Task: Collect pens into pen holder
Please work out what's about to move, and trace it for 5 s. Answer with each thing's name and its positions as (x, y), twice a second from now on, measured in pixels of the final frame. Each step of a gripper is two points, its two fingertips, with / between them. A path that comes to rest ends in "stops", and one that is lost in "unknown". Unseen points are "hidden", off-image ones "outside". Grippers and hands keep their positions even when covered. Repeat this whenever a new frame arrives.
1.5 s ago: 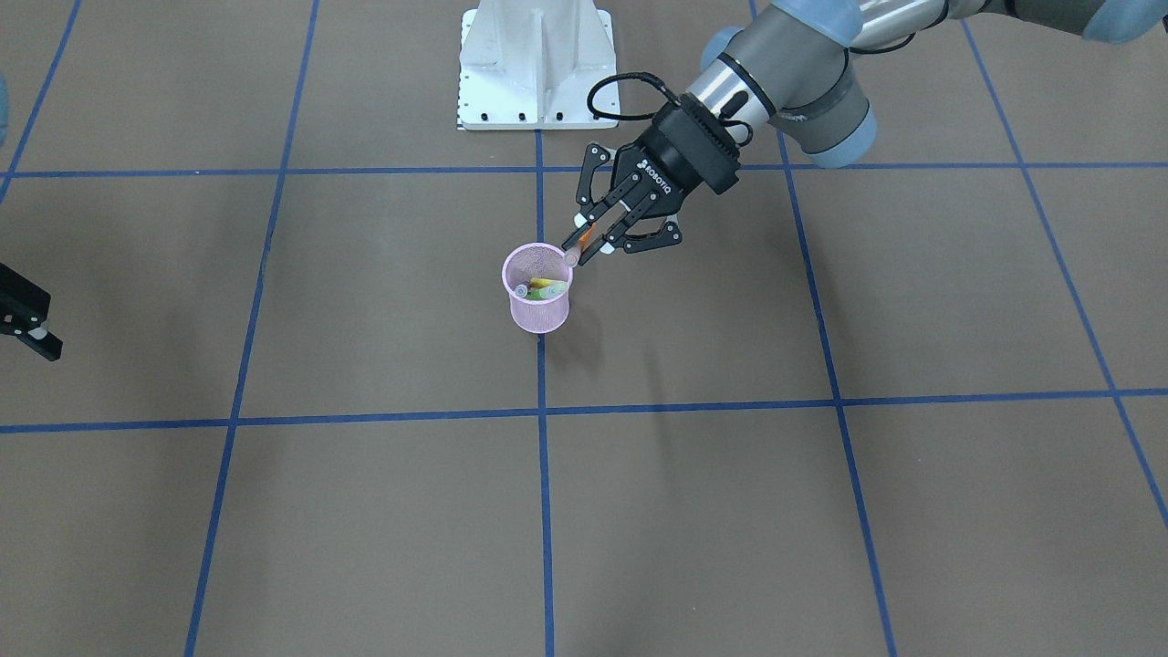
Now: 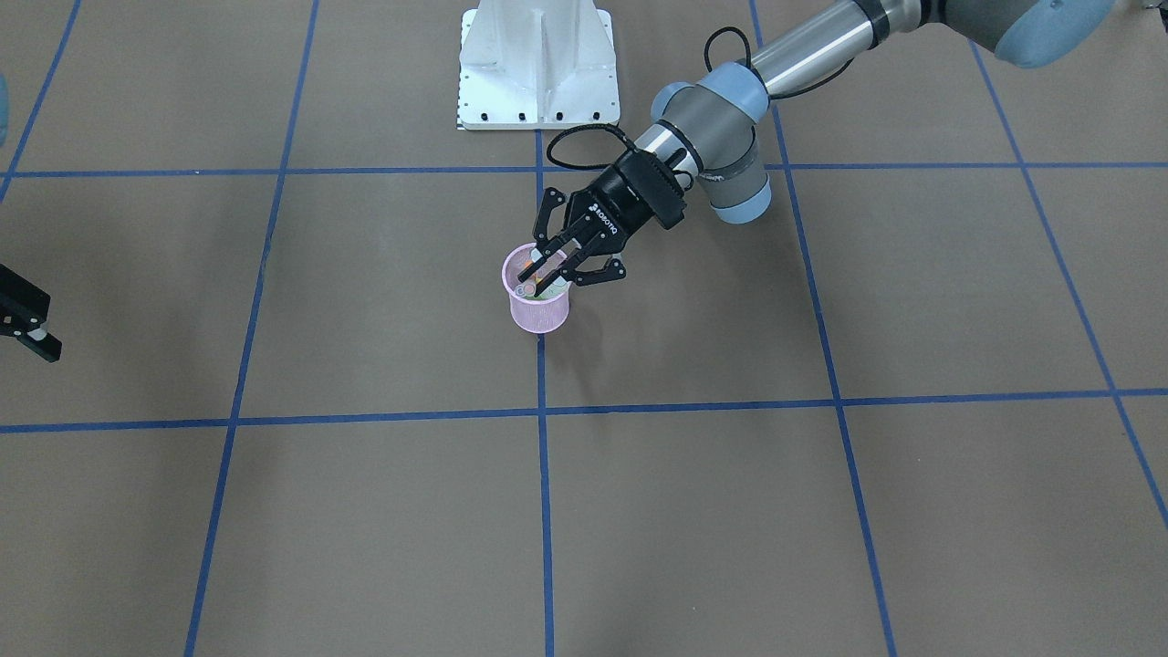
robot's left gripper: (530, 293)/(520, 283) (538, 297)/(516, 271) (560, 305)/(510, 248) (630, 326)/(576, 275) (806, 349)/(743, 308) (1008, 349)/(939, 315) (1164, 326)/(1091, 296) outside outside outside outside
robot's right gripper: (49, 358)/outside (49, 358)/outside (42, 359)/outside outside outside outside outside stops

